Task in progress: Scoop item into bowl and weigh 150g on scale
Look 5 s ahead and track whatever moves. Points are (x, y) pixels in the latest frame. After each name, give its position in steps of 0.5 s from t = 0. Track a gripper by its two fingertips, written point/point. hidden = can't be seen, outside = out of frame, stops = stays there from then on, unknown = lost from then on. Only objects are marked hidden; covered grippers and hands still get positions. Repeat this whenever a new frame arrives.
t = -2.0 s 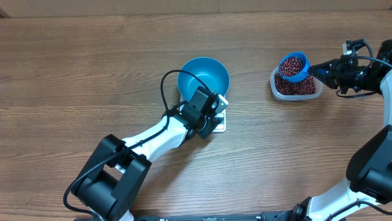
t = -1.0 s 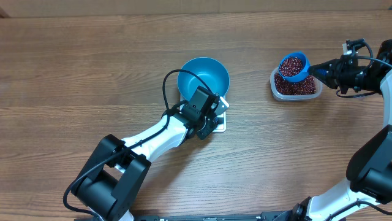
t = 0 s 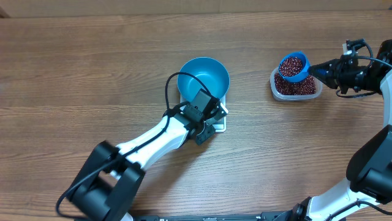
blue measuring scoop: (298, 68) (297, 68) (297, 68) (298, 69) (298, 69) (298, 70) (298, 70) (298, 71) (298, 70) (296, 68) (283, 59)
robot's left gripper: (204, 126)/(204, 126) (188, 113)/(209, 138) (180, 115)/(206, 137) (163, 112)/(191, 130) (166, 111)/(191, 132) (164, 115)/(190, 136) (166, 120)/(190, 142) stops
robot's right gripper: (309, 71)/(309, 71) (309, 71)/(309, 71) (309, 72)/(309, 72) (309, 73)/(309, 73) (309, 73)/(309, 73) (309, 73)/(309, 73) (309, 74)/(309, 74) (309, 74)/(309, 74) (309, 74)/(309, 74) (309, 72)/(309, 72) (301, 66)/(301, 66)

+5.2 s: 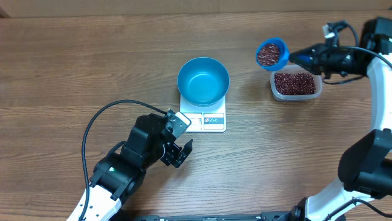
blue measuring scoop: (276, 55) (237, 58) (223, 62) (214, 66) (215, 67) (215, 68) (214, 68) (214, 66) (215, 62) (216, 61) (261, 53)
robot's right gripper: (289, 58)/(289, 58) (249, 60)/(249, 60) (228, 68)/(228, 68) (218, 69)/(218, 69) (222, 68)/(222, 68) (218, 73)/(218, 73) (217, 73)/(217, 73) (214, 73)/(214, 73) (217, 70)/(217, 70) (217, 71)/(217, 71) (247, 50)/(247, 50)

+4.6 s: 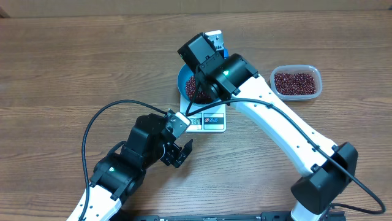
blue measuring scoop: (216, 61) (272, 50) (316, 54) (309, 65) (301, 80) (299, 82) (296, 82) stops
robot's right gripper: (216, 70)/(216, 70) (266, 49)/(266, 49) (316, 54)/(316, 54) (302, 66)/(302, 66) (297, 79)/(297, 79) (300, 78)/(300, 78) (297, 86)/(297, 86) (287, 85)/(287, 85) (280, 87)/(280, 87) (282, 85)/(282, 85) (288, 83)/(288, 83)

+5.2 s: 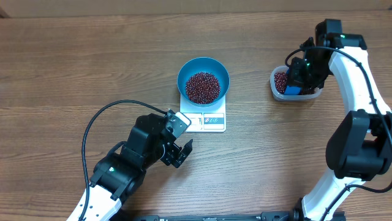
blue measuring scoop: (295, 82) (297, 82) (299, 82) (301, 83) (303, 82) (306, 82) (297, 75) (281, 64) (256, 58) (228, 64) (216, 69)
robot's right gripper: (290, 84)/(290, 84) (288, 85)/(288, 85) (295, 88)/(295, 88) (301, 88)/(301, 88) (306, 88)/(306, 88) (311, 88)/(311, 88) (309, 84)/(309, 84) (302, 74)/(302, 74) (265, 65)/(265, 65) (236, 70)/(236, 70) (226, 72)/(226, 72)

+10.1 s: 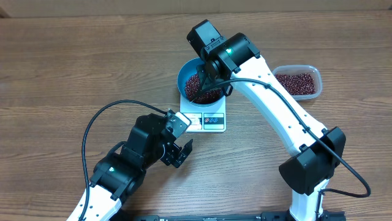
blue measuring scoop: (213, 73) (213, 73) (212, 73) (208, 73) (209, 71) (221, 64) (252, 67) (284, 72) (301, 77) (295, 79) (289, 82)
robot's right gripper: (217, 80)/(217, 80) (217, 80)/(217, 80) (217, 79)/(217, 79) (213, 81)/(213, 81) (216, 79)/(216, 79) (239, 70)/(239, 70) (297, 62)/(297, 62) (306, 70)/(306, 70) (296, 78)/(297, 78) (289, 86)/(289, 86) (284, 85)/(284, 85)

